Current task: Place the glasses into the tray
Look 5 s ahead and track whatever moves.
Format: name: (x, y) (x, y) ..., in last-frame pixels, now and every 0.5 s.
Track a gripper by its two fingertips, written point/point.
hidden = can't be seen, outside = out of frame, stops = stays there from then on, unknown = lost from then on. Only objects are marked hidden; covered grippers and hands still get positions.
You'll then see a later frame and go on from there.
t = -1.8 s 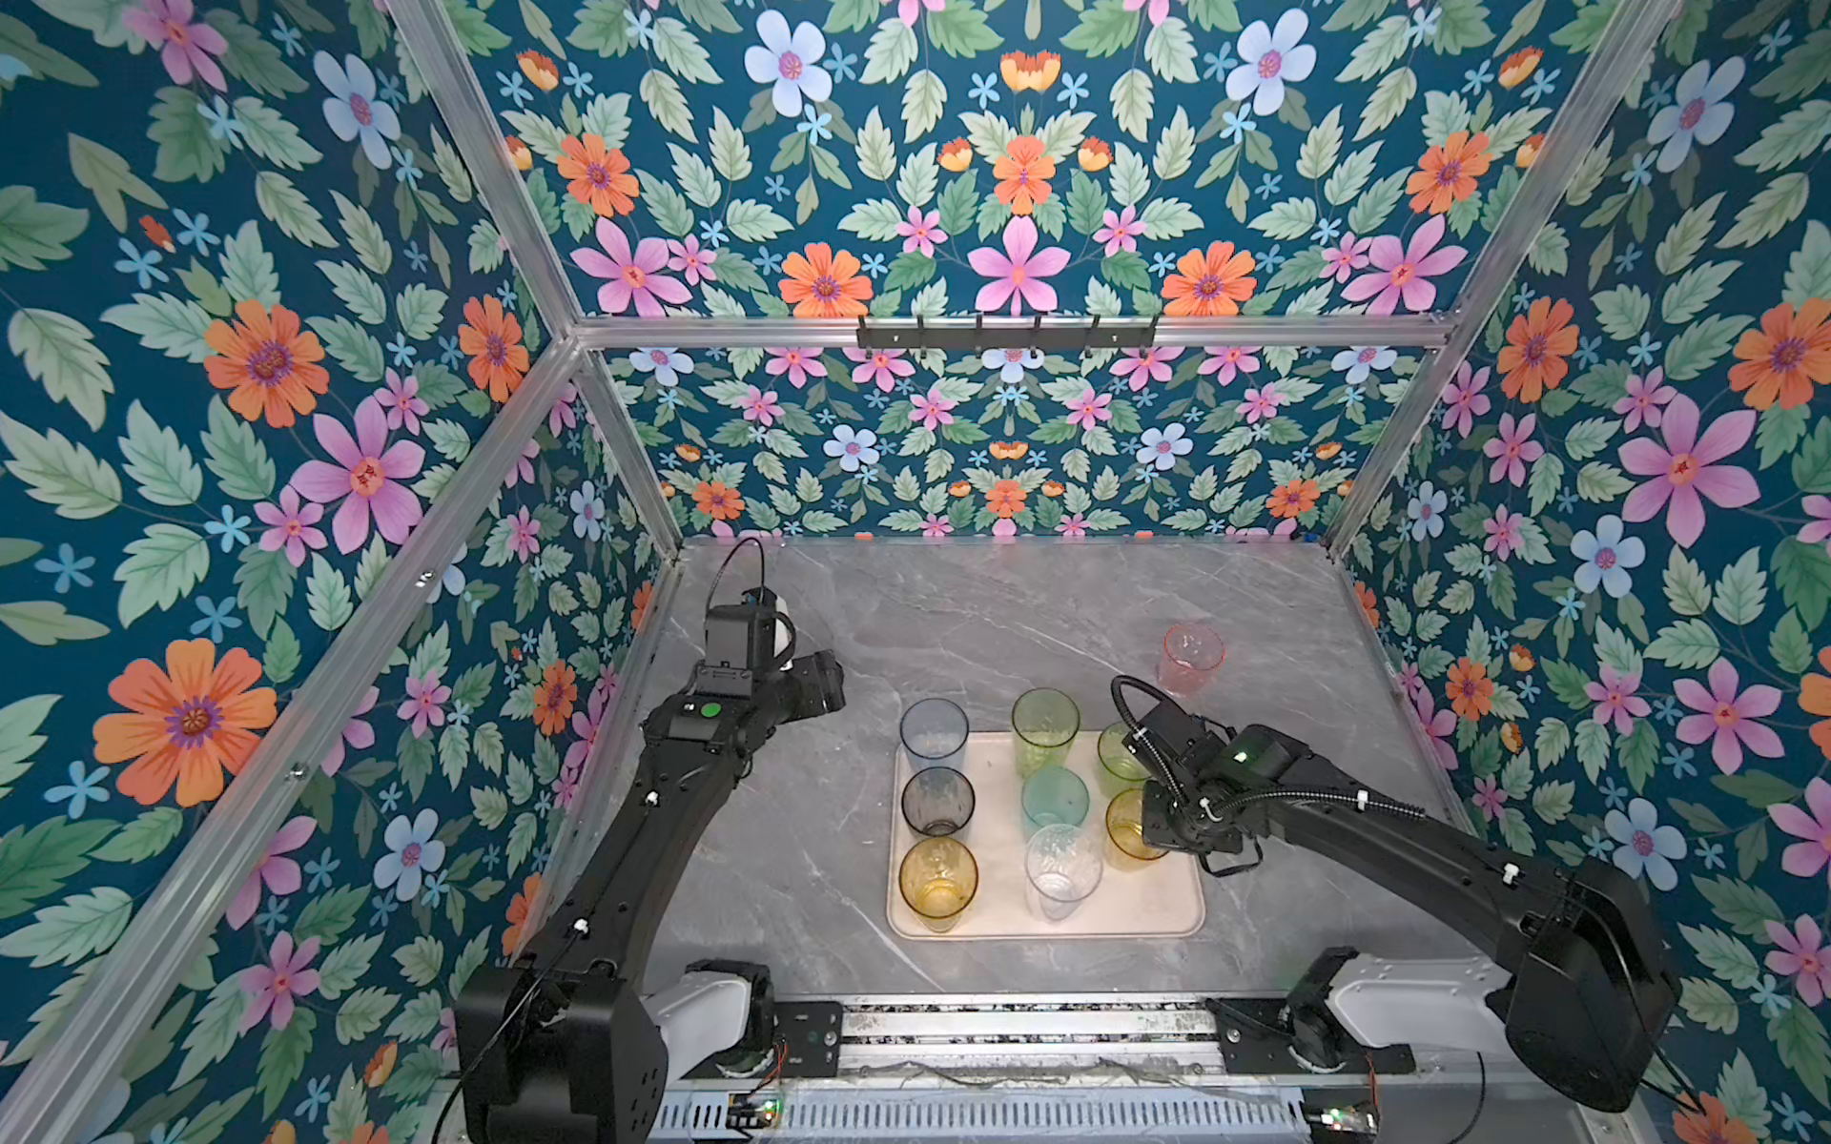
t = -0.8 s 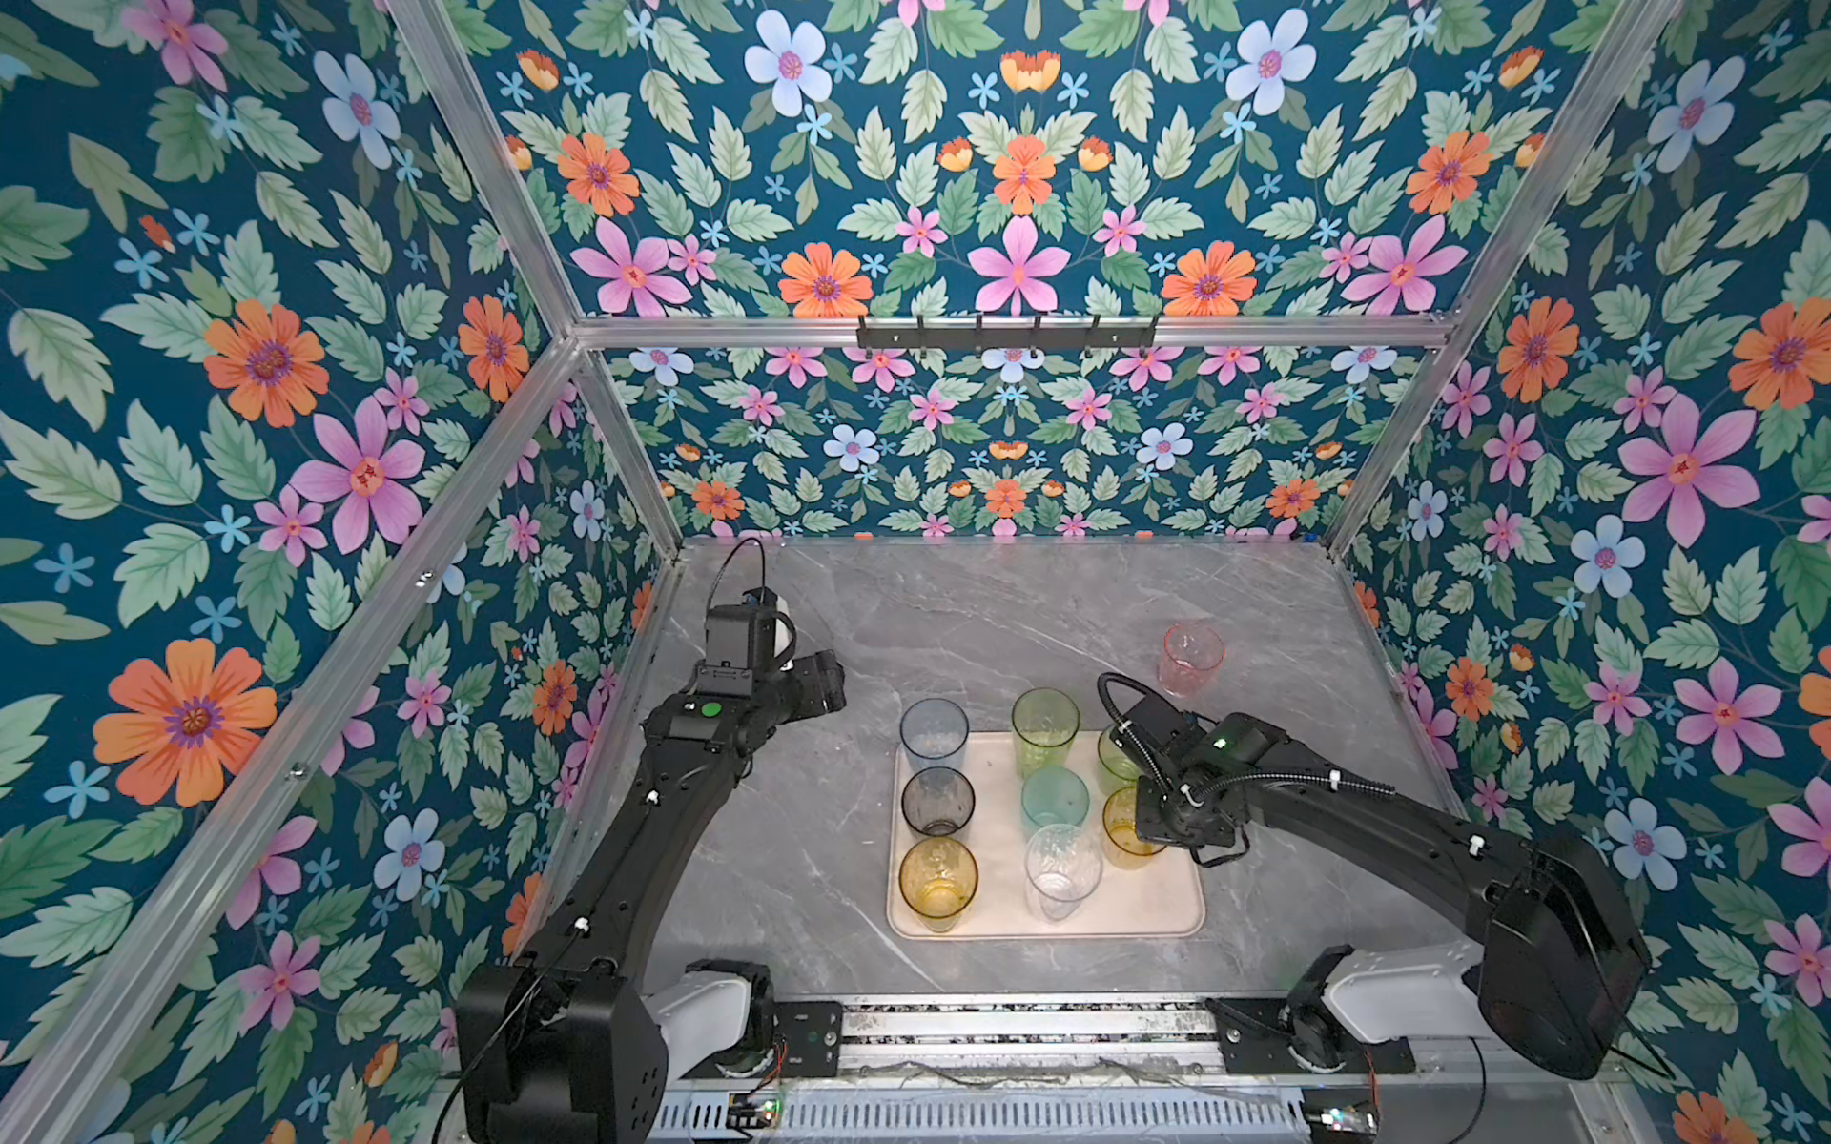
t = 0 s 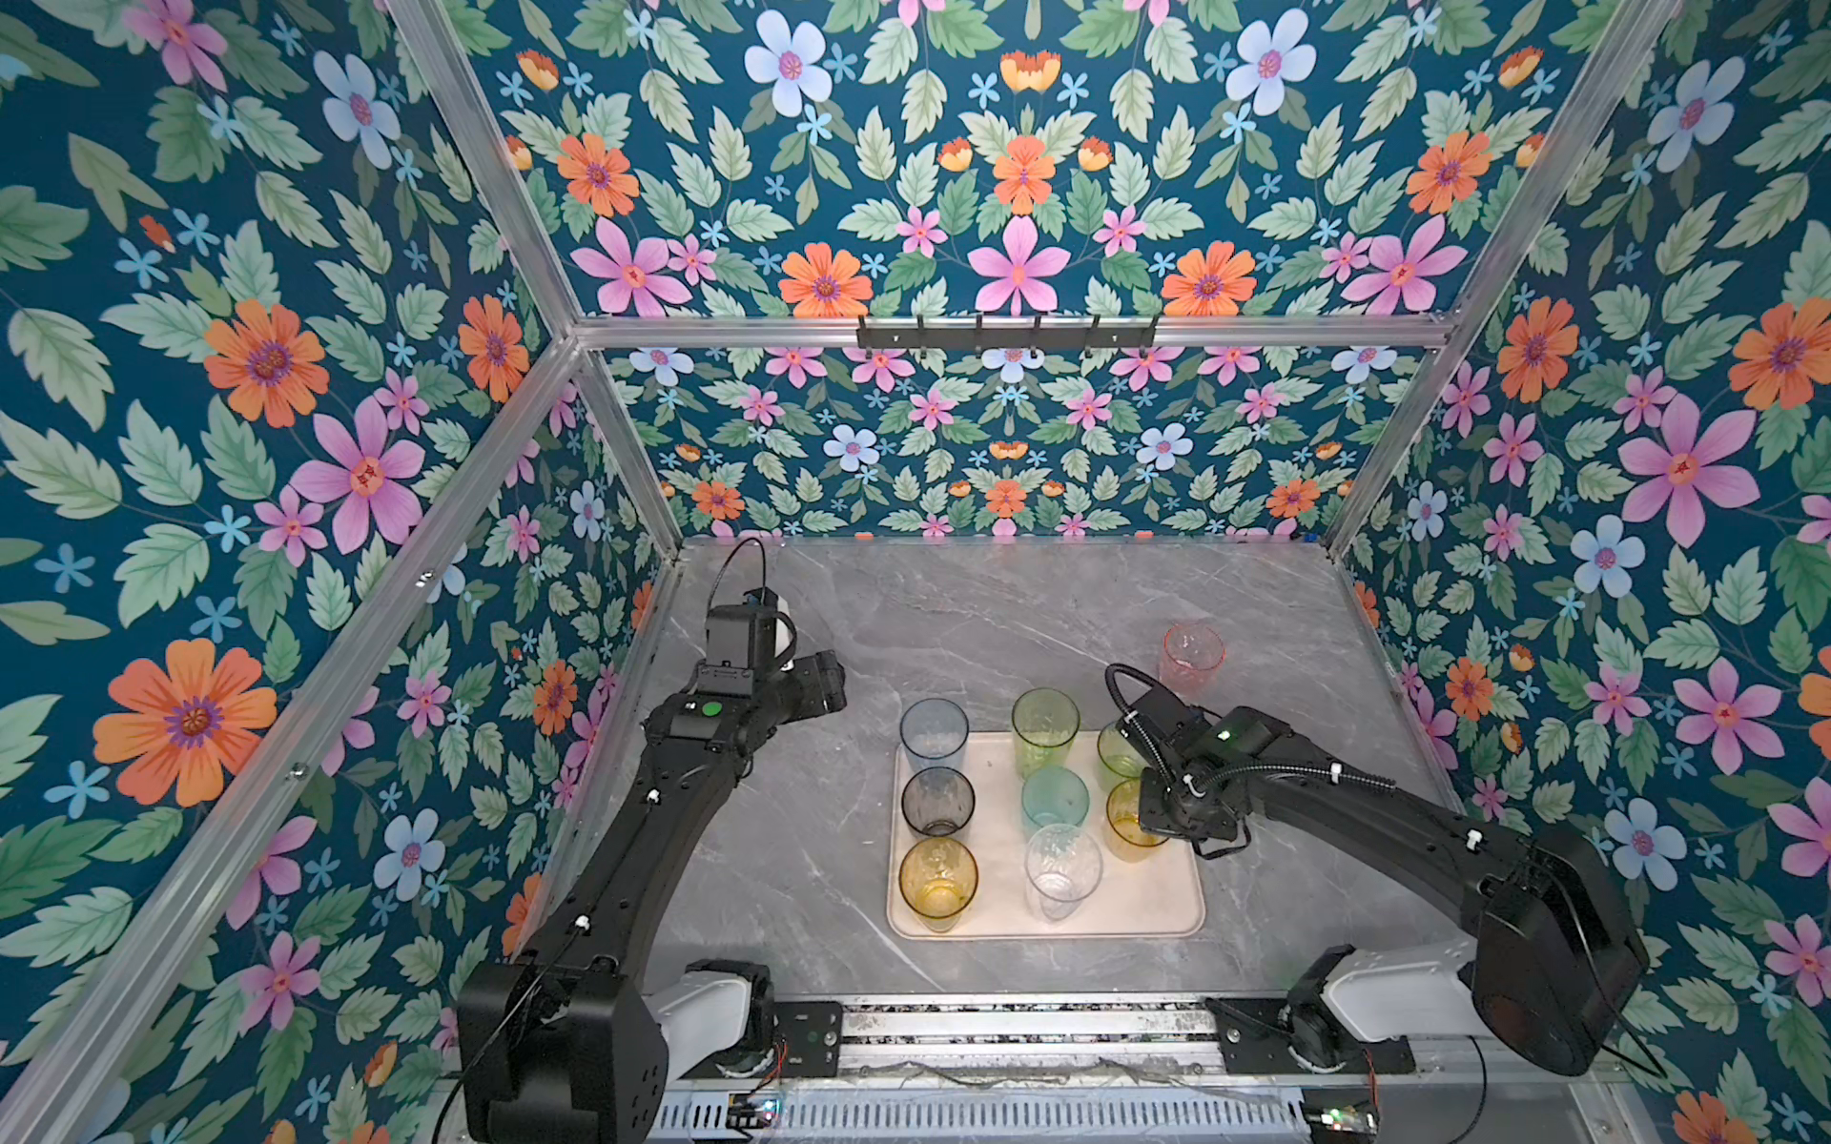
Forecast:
right gripper: (1147, 812)/(1173, 824) (1154, 796)/(1179, 808) (1166, 773)/(1192, 784) (1203, 719)/(1229, 732) (1227, 673)/(1253, 688) (1214, 660)/(1239, 676) (1203, 653)/(1229, 670) (1199, 655)/(1224, 672) stops

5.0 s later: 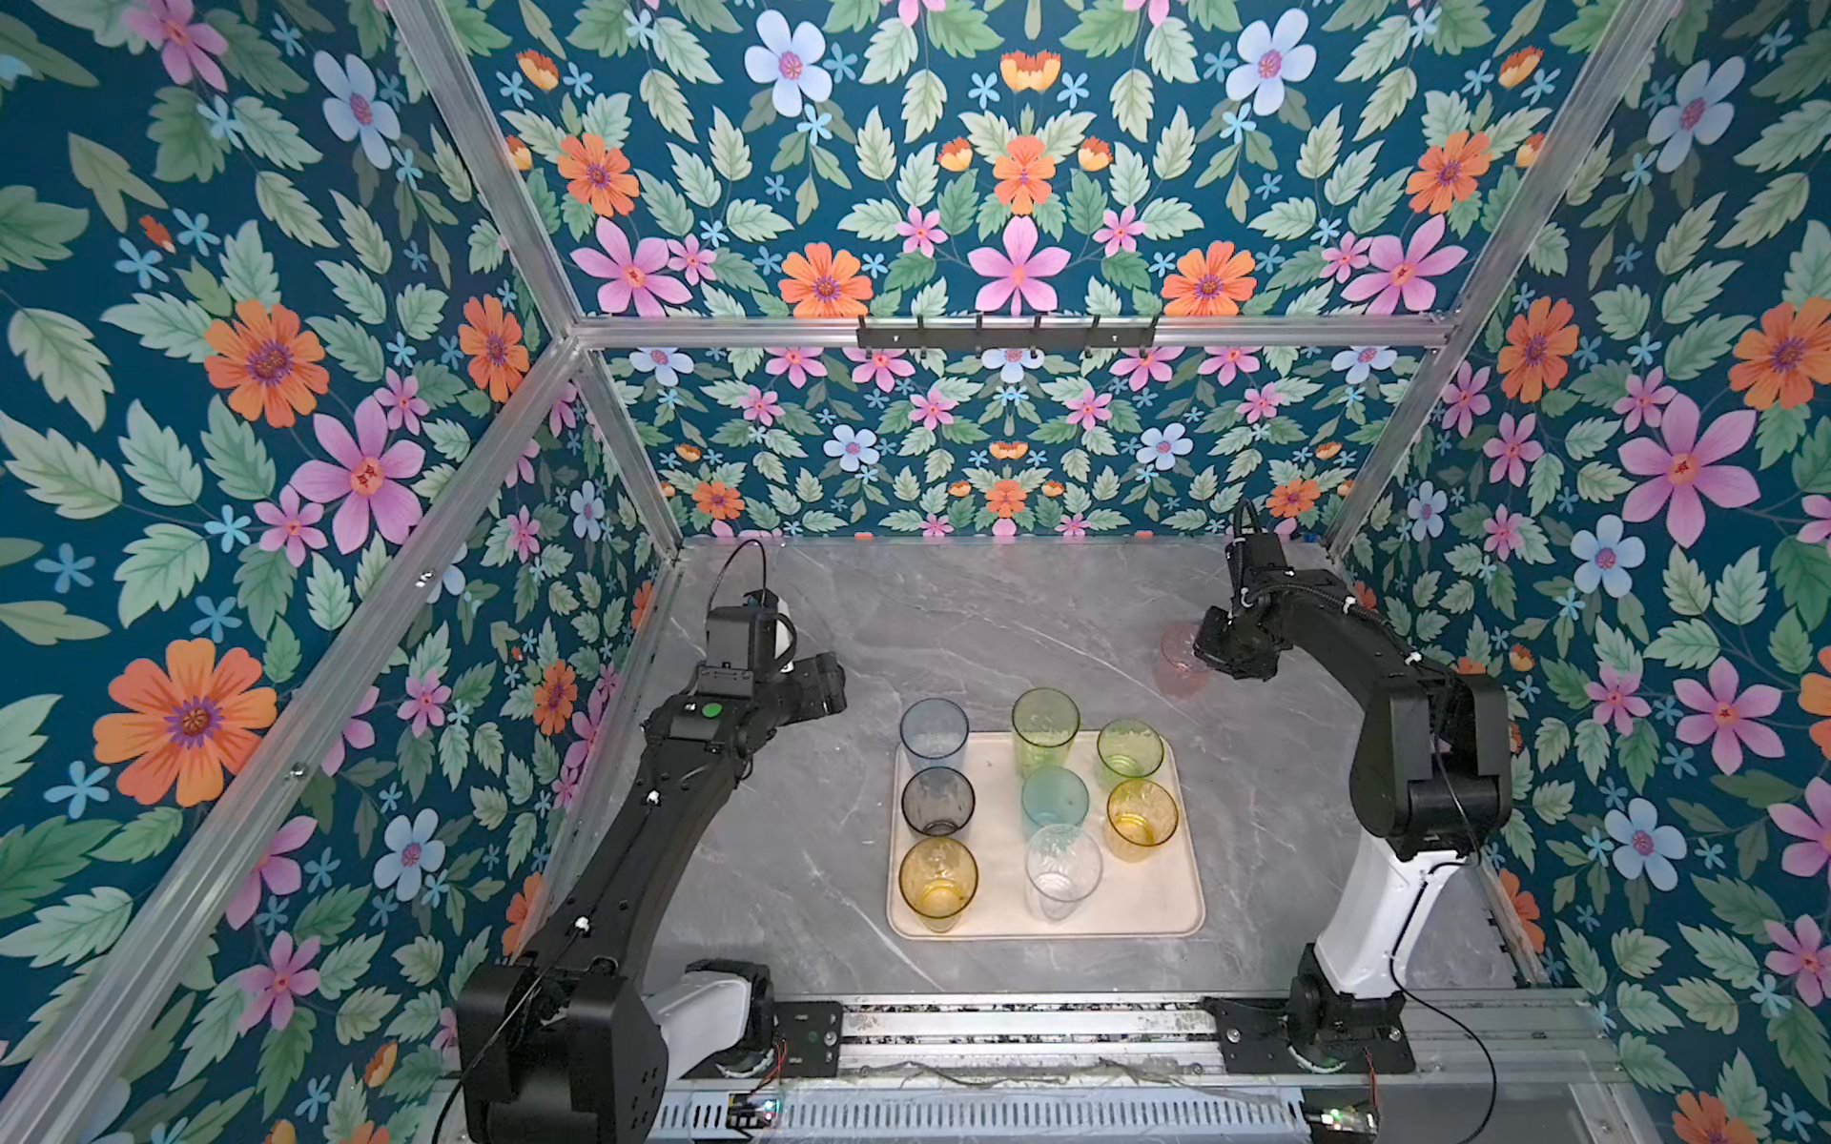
pink glass: (1184, 658) (1184, 658) (1190, 658) (1199, 673) (1207, 717) (1204, 777) (1195, 831) (1187, 873) (1180, 891) stops
right gripper: (1199, 658)/(1213, 666) (1199, 658)/(1213, 666) (1208, 658)/(1221, 666) (1222, 673)/(1235, 682) (1239, 718)/(1254, 725) (1240, 777)/(1254, 783) (1230, 827)/(1245, 832) (1222, 864)/(1236, 870) (1210, 881)/(1226, 886) (1199, 892)/(1216, 898) (1196, 892)/(1214, 898)

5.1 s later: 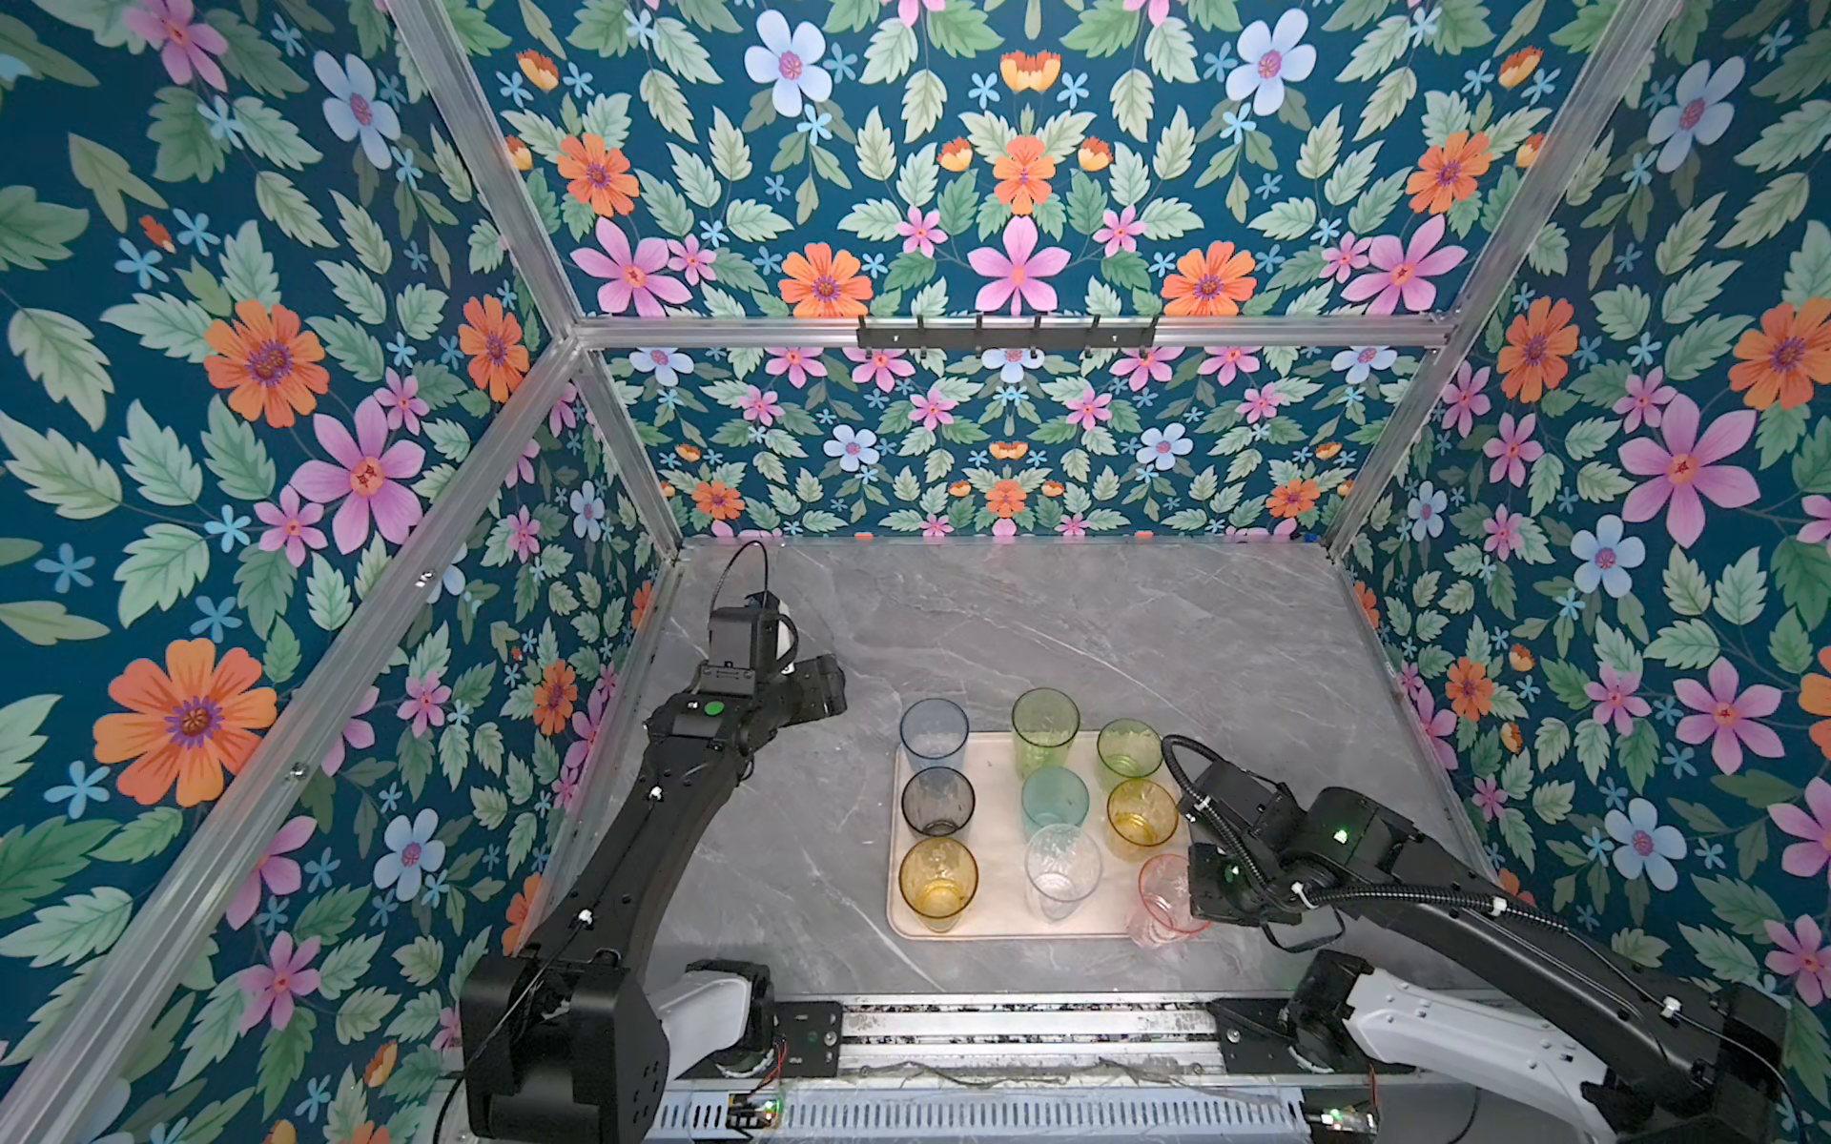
left gripper: (835, 706)/(827, 684) (835, 706)/(827, 684) (835, 706)/(827, 684) (835, 707)/(827, 684) (835, 708)/(827, 685) (835, 709)/(827, 686) (835, 709)/(827, 686) (835, 709)/(827, 686) (833, 706)/(824, 684) (822, 687)/(799, 662) (804, 672)/(762, 660)
right gripper: (1196, 892)/(1213, 898) (1190, 892)/(1207, 898) (1188, 889)/(1206, 894) (1186, 887)/(1203, 892) (1182, 887)/(1199, 892) (1179, 887)/(1196, 892) (1173, 884)/(1190, 889) (1167, 881)/(1190, 889) (1170, 864)/(1196, 872) (1181, 803)/(1208, 815) (1196, 746)/(1231, 755)

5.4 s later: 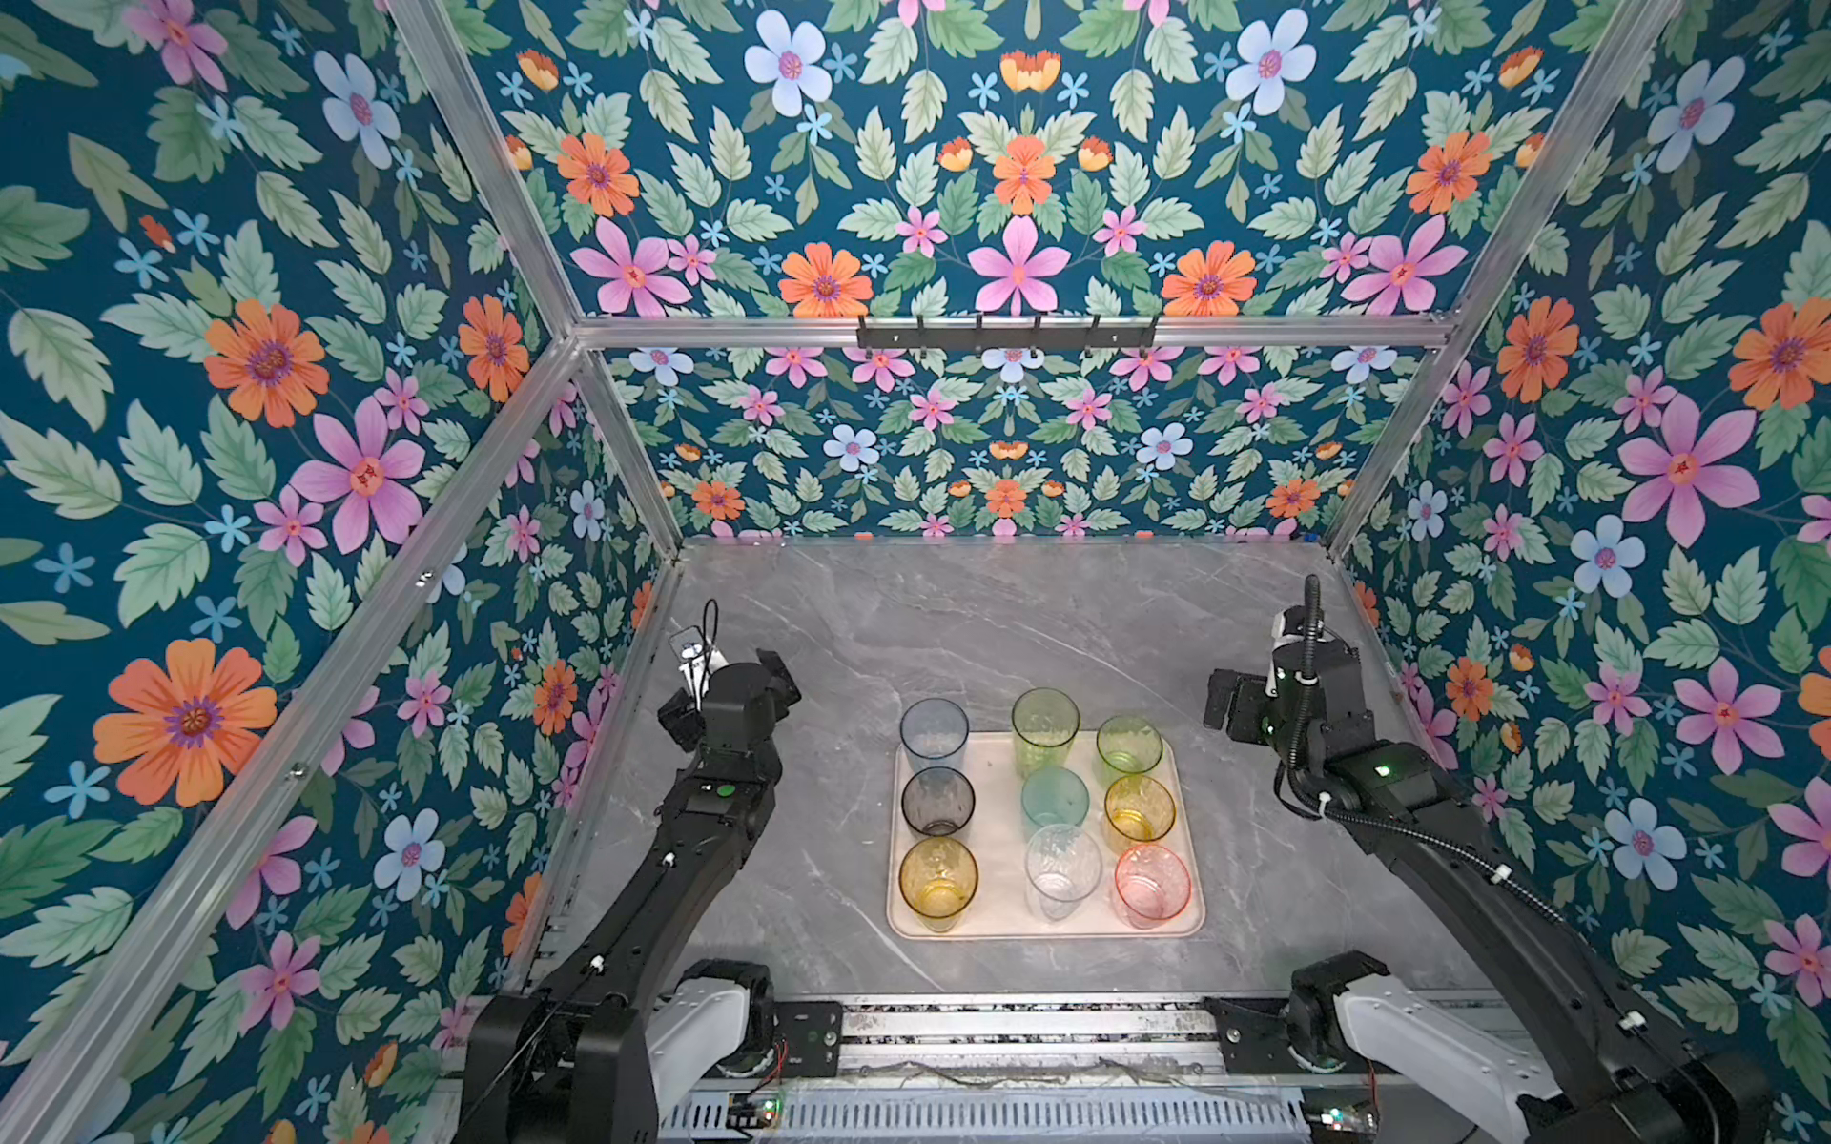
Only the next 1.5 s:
left gripper: (781, 666)/(718, 681) (774, 724)/(671, 745) (783, 703)/(691, 724) (792, 689)/(707, 706)
right gripper: (1213, 706)/(1262, 704) (1246, 721)/(1331, 717) (1227, 717)/(1322, 722) (1219, 698)/(1313, 709)

